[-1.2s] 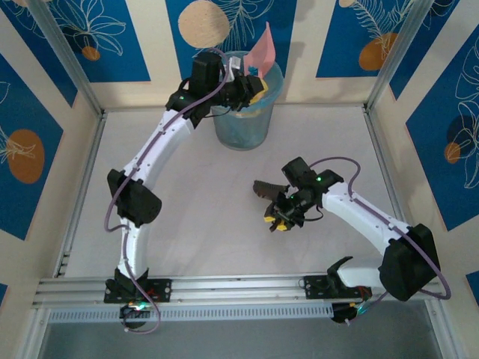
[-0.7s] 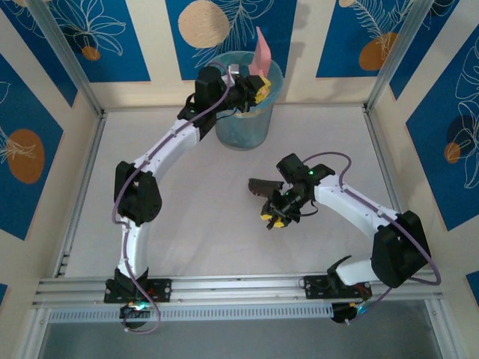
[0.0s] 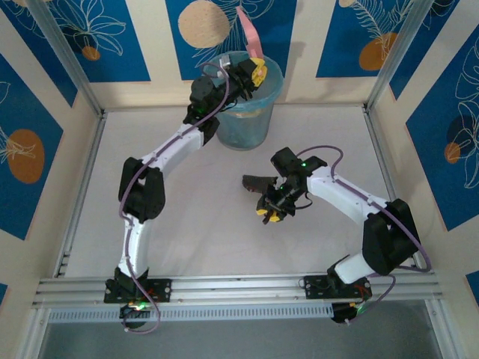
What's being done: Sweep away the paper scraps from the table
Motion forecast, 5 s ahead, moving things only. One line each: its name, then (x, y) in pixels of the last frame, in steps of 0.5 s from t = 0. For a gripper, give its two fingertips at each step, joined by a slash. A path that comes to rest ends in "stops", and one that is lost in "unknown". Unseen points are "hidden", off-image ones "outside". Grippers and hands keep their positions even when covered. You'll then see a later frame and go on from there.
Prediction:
pink dustpan: (252, 40) (250, 46) (247, 51) (245, 56) (231, 108) (217, 159) (209, 187) stops
dark brown hand brush: (262, 193) (272, 181) (282, 170) (293, 159) (285, 165) (278, 172) (269, 178) (260, 181) stops
robot's left gripper: (264, 66)/(262, 62) (260, 57)/(257, 53) (262, 72)/(261, 68) (249, 97)/(252, 95) (226, 166)/(230, 168) (208, 208)/(212, 209) (201, 214)/(206, 214) (202, 210)/(215, 210) (195, 195)/(221, 195) (152, 159)/(180, 154) (120, 185)/(146, 176)
robot's right gripper: (260, 214)/(267, 218) (260, 213)/(267, 217) (268, 204)/(275, 208) (282, 188)/(289, 193) (285, 183)/(292, 186) (276, 197)/(284, 198) (268, 211)/(276, 212) (258, 212)/(268, 214) (262, 204)/(278, 206) (310, 174)/(335, 188) (315, 182)/(342, 187)

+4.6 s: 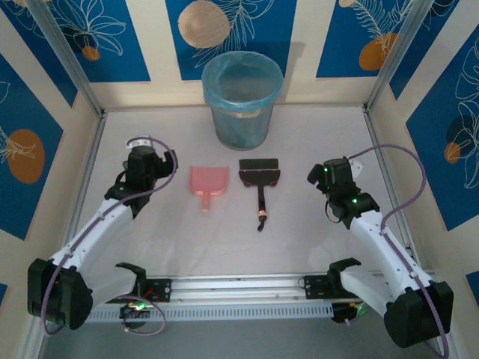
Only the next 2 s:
robot's left gripper: (140, 160)/(168, 154) (123, 185)/(149, 178) (136, 172)/(162, 171) (141, 170)/(167, 170) (142, 170)/(167, 171)
robot's right gripper: (319, 172)/(344, 186) (316, 182)/(342, 186) (305, 168)/(330, 168) stops

